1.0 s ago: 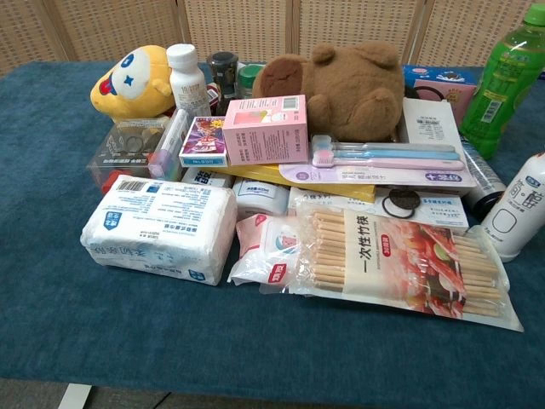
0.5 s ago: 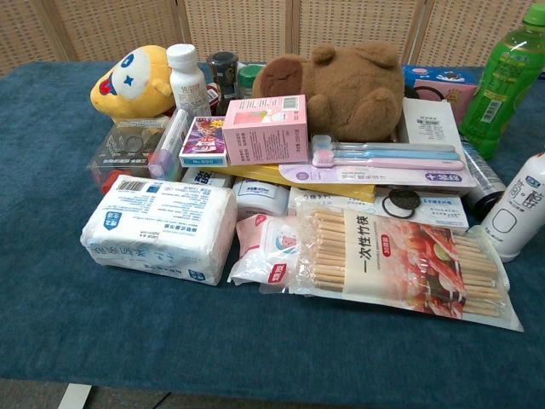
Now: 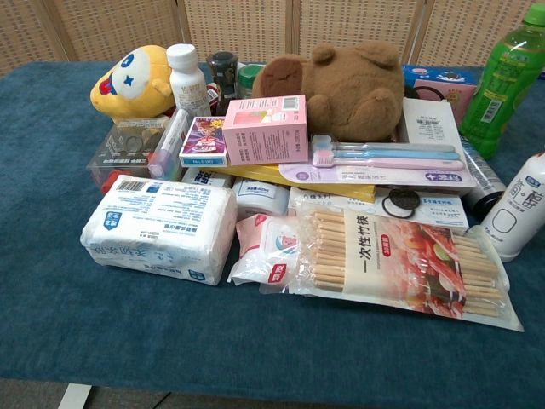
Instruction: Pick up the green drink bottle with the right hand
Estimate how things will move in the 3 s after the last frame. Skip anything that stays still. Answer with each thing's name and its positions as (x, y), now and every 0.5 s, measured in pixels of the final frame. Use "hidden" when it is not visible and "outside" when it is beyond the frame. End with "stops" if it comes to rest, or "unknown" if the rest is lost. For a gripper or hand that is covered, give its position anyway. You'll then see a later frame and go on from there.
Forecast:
green drink bottle: (504, 84) (504, 84) (503, 84) (499, 84) (514, 78) (542, 48) (543, 43)

